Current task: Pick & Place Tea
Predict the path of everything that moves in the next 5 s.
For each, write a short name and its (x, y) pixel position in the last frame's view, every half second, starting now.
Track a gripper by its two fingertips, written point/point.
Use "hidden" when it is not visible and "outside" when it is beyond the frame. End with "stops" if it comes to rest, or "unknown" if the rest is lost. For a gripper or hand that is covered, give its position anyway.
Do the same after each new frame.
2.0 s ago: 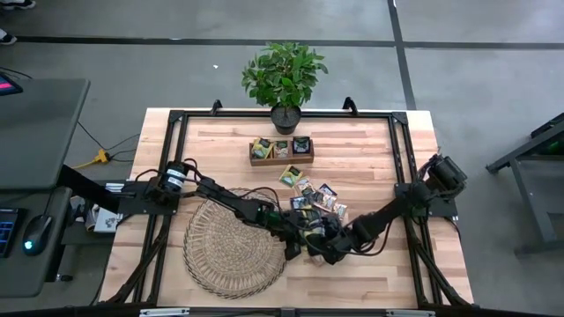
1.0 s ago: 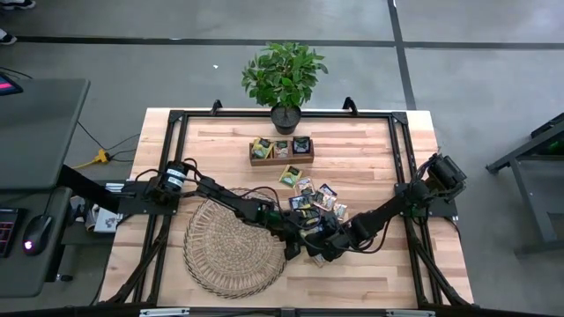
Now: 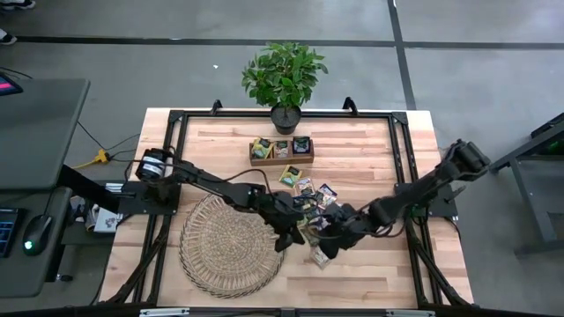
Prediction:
yellow-green tea bag: (311, 233) (317, 231) (317, 228) (320, 227) (320, 225) (320, 223) (321, 220) (319, 213) (301, 183) (276, 156) (263, 149)
robot's left gripper: (304, 244)/(304, 244) (303, 235)/(303, 235) (312, 226)/(311, 230) (317, 222)/(315, 232) (318, 221)/(316, 231) (318, 221)/(316, 230) (317, 224)/(317, 225) (317, 212)/(317, 212) (300, 181)/(300, 181) (276, 151)/(276, 151) (265, 138)/(265, 138)
robot's right gripper: (321, 234)/(321, 234) (328, 239)/(328, 239) (328, 235)/(328, 235) (328, 234)/(328, 234) (326, 232)/(326, 232) (321, 229)/(321, 229) (321, 228)/(321, 228) (331, 223)/(333, 219) (344, 226)/(347, 221) (336, 221)/(339, 217) (330, 214)/(333, 210)

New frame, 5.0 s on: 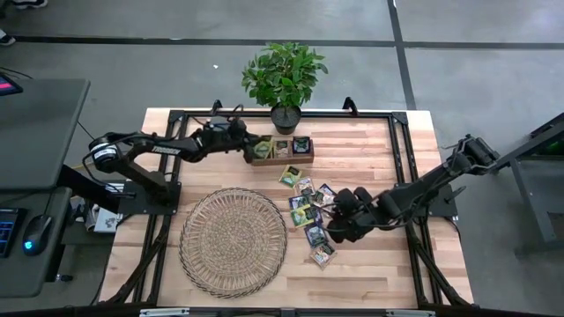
robot's left gripper: (265, 138)/(265, 138) (262, 144)/(262, 144) (264, 141)/(264, 141) (265, 143)/(266, 144) (267, 136)/(270, 142) (283, 165)/(284, 170) (302, 180)/(303, 185) (309, 187)/(312, 191) (316, 196)/(319, 199) (315, 190)/(320, 193) (312, 194)/(317, 196)

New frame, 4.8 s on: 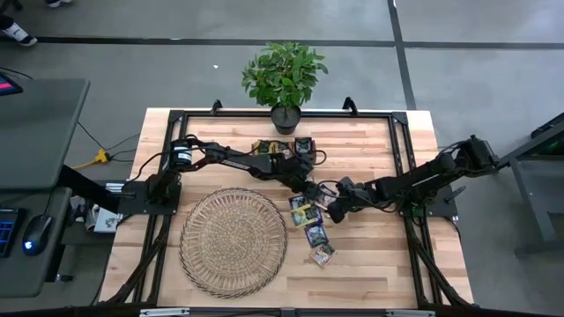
yellow-green tea bag: (304, 215) (304, 215) (304, 215) (304, 215) (304, 215) (303, 222) (302, 232) (302, 235) stops
pale pink tea bag: (327, 195) (325, 199) (325, 201) (325, 203) (325, 203) (325, 205) (324, 206) (324, 207) hidden hidden hidden
robot's left gripper: (312, 192)/(318, 194) (311, 195)/(317, 198) (311, 199)/(317, 202) (313, 198)/(319, 201) (314, 199)/(320, 202) (315, 202)/(318, 203) stops
robot's right gripper: (332, 206)/(332, 206) (331, 205)/(331, 205) (328, 207)/(328, 207) (327, 210)/(327, 210) (327, 211)/(327, 211) (327, 211)/(327, 211) (327, 212)/(327, 212) (325, 218)/(325, 218) (328, 210)/(328, 210) (332, 212)/(332, 212) (333, 216)/(333, 216)

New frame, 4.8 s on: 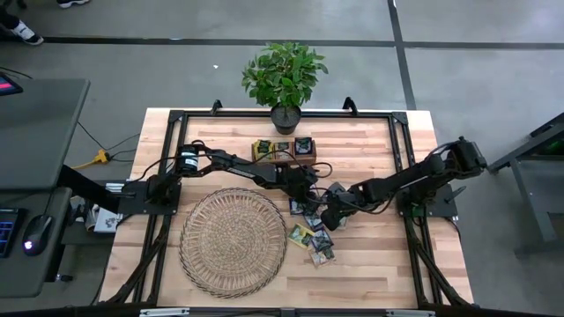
dark blue tea bag: (321, 240) (320, 241) (318, 243) (315, 246) (313, 250) stops
pale pink tea bag: (337, 219) (336, 220) (334, 223) (331, 227) (329, 232) hidden hidden hidden hidden hidden hidden
robot's left gripper: (317, 204)/(317, 204) (318, 205)/(322, 210) (318, 205)/(322, 210) (318, 204)/(323, 209) (318, 203)/(323, 207) (311, 208)/(316, 213) (310, 212)/(315, 217) (310, 217)/(314, 221) (312, 217)/(314, 220) (312, 216)/(313, 217) (311, 207)/(315, 211)
robot's right gripper: (332, 214)/(332, 214) (331, 217)/(331, 217) (328, 220)/(328, 219) (329, 222)/(329, 222) (324, 230)/(324, 230) (321, 228)/(321, 228) (319, 223)/(319, 223) stops

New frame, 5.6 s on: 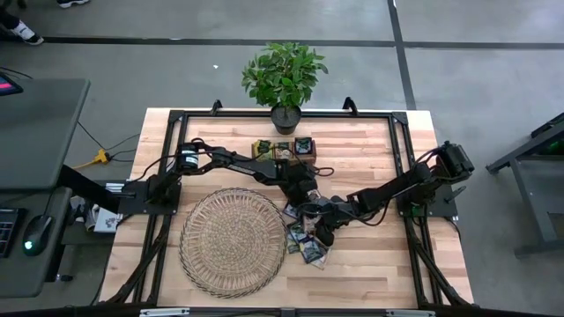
pale pink tea bag: (309, 221) (309, 221) (309, 221) (316, 222) (302, 195) (289, 169) (283, 156) stops
robot's left gripper: (310, 215)/(314, 219) (310, 217)/(313, 219) (312, 218)/(312, 218) (312, 217)/(312, 217) (308, 198)/(308, 198) (282, 165)/(282, 165) (278, 150)/(278, 150) (281, 145)/(281, 145) (281, 148)/(281, 148) stops
robot's right gripper: (320, 224)/(320, 224) (320, 224)/(320, 224) (319, 224)/(319, 224) (320, 216)/(320, 216) (332, 213)/(332, 213) (335, 215)/(335, 215) (334, 213)/(334, 213) (333, 209)/(333, 209) stops

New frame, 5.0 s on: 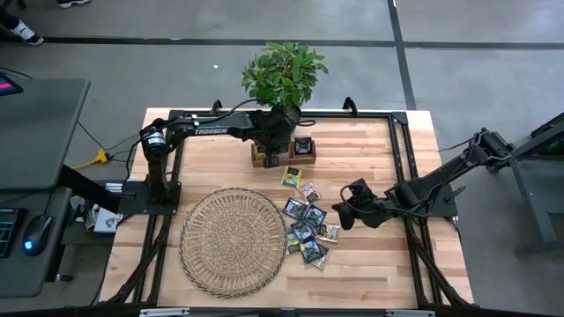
yellow-green tea bag: (292, 177) (292, 177) (292, 177) (292, 177) (291, 178) (291, 181) (292, 190) (293, 199) stops
robot's left gripper: (280, 146)/(280, 149) (276, 154)/(276, 157) (275, 175)/(275, 175) (255, 182)/(255, 182) (255, 185)/(255, 185) (256, 183)/(256, 183) (257, 184)/(257, 184) (269, 190)/(270, 191) (282, 190)/(287, 191) (286, 192)/(292, 193) (287, 195)/(294, 196)
robot's right gripper: (333, 207)/(333, 207) (320, 202)/(320, 202) (297, 195)/(297, 195) (297, 182)/(297, 182) (295, 181)/(295, 181) (294, 182)/(294, 182) (304, 199)/(304, 199) (305, 204)/(305, 204) stops

